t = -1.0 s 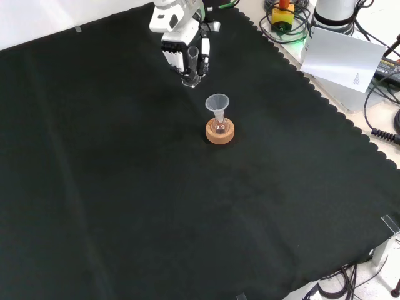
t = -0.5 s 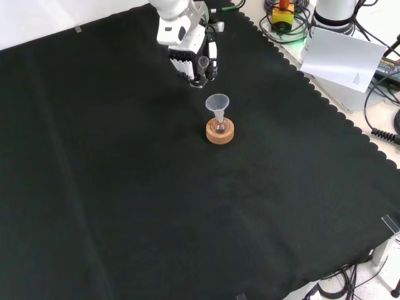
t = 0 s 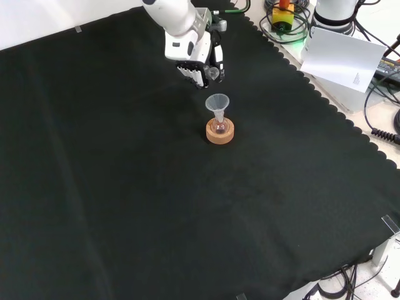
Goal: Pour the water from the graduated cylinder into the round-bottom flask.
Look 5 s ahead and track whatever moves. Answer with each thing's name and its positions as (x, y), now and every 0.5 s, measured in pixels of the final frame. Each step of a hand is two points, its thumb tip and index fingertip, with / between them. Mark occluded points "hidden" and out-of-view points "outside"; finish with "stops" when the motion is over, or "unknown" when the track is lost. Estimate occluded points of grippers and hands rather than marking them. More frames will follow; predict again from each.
clear graduated cylinder: (208, 75) (211, 76) (212, 78) (211, 78) (209, 78) (210, 79) (213, 81) (212, 80) (211, 77) (209, 76) (208, 75)
five-fingered robot hand: (218, 77)/(206, 82) (221, 77)/(208, 84) (222, 77)/(210, 86) (220, 77)/(209, 86) (218, 76)/(208, 86) (218, 76)/(208, 86) (220, 76)/(210, 87) (219, 74)/(209, 85) (218, 71)/(208, 83) (216, 69)/(206, 81) (215, 67)/(204, 80)

